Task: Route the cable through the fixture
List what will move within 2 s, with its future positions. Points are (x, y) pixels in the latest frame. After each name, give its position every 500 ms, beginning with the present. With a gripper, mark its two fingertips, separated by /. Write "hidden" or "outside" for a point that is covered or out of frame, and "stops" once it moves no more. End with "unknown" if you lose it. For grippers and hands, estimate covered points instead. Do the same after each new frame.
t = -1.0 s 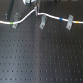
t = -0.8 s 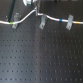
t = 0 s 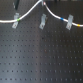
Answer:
white cable with colored bands: (44, 3) (42, 1) (39, 2) (41, 7) (41, 11)
robot gripper: (43, 6)/(44, 5) (40, 2)/(41, 1) (38, 4)/(39, 3) (39, 8)/(40, 7) (40, 11)/(41, 10)

